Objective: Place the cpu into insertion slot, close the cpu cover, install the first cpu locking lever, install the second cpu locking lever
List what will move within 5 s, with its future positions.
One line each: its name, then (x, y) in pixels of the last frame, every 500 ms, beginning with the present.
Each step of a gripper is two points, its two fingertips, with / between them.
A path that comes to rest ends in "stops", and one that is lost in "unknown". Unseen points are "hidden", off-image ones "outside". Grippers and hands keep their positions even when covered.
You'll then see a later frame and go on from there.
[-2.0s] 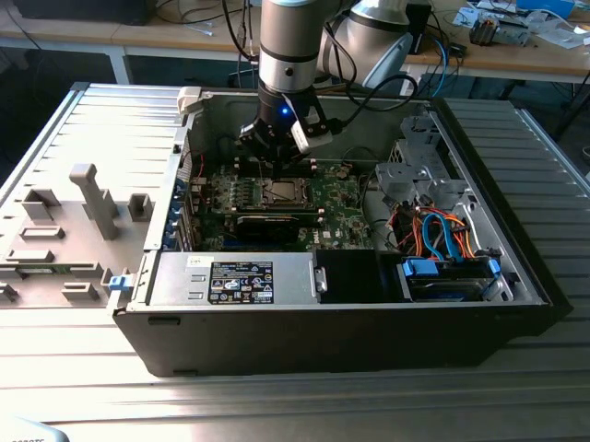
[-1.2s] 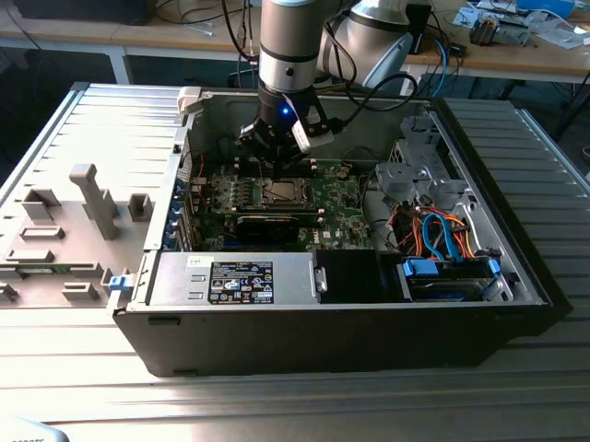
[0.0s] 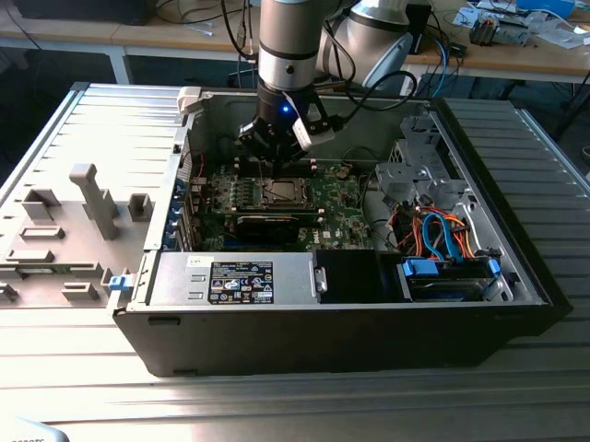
gripper: (276, 176)/(276, 176) (276, 176)/(275, 176) (273, 176)/(273, 176) (271, 175)/(271, 175) (269, 174)/(269, 174) (267, 172)/(266, 172) (265, 172)/(265, 172) (264, 171)/(264, 171) (263, 170)/(263, 170) stops

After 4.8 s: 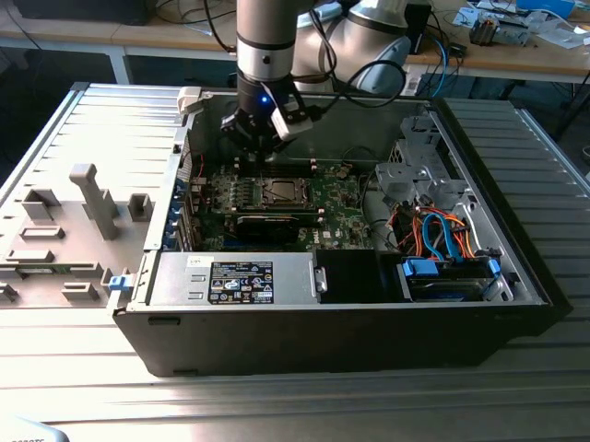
gripper: (260, 168)/(260, 168) (259, 168)/(258, 168) (257, 168)/(256, 168) (254, 167)/(254, 167) (253, 167)/(252, 167) (251, 167)/(251, 167) (250, 166)/(250, 166) (249, 166)/(249, 166) (248, 165)/(247, 165) (248, 163)/(247, 163) (248, 159)/(247, 159)

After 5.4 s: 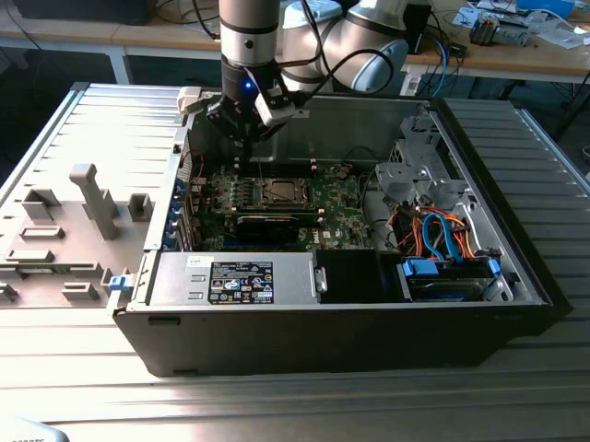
metal CPU locking lever: (261, 169) (261, 169) (261, 169) (261, 169) (261, 169) (261, 168) (262, 167) (264, 167) (279, 168) stops
gripper: (248, 157)/(247, 157) (248, 154)/(247, 154) (248, 153)/(248, 153) (248, 153)/(248, 153) (252, 153)/(251, 153) (254, 153)/(254, 153) (257, 153)/(256, 153) (259, 153)/(259, 153) (261, 153)/(260, 153) (269, 153)/(269, 153) (270, 154)/(269, 154)

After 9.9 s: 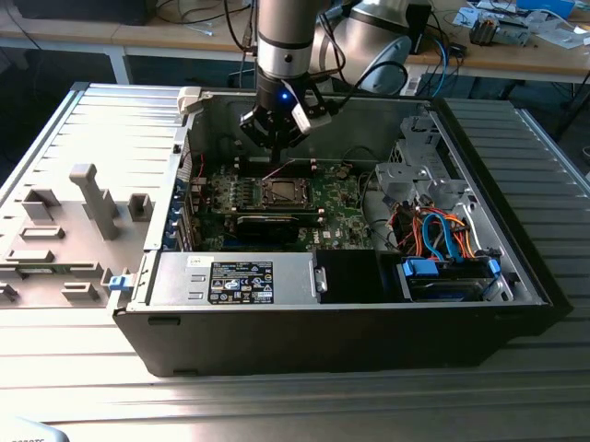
metal CPU locking lever: (279, 168) (279, 168) (280, 169) (281, 171) (282, 173) (283, 175) (284, 177) stops
gripper: (275, 163)/(274, 163) (275, 166)/(274, 166) (275, 168)/(274, 168) (277, 170)/(277, 170) (281, 172)/(280, 172) (285, 175)/(285, 175) (287, 178)/(287, 178) (289, 178)/(288, 178) (289, 174)/(289, 174) (289, 174)/(289, 174) (290, 181)/(289, 181)

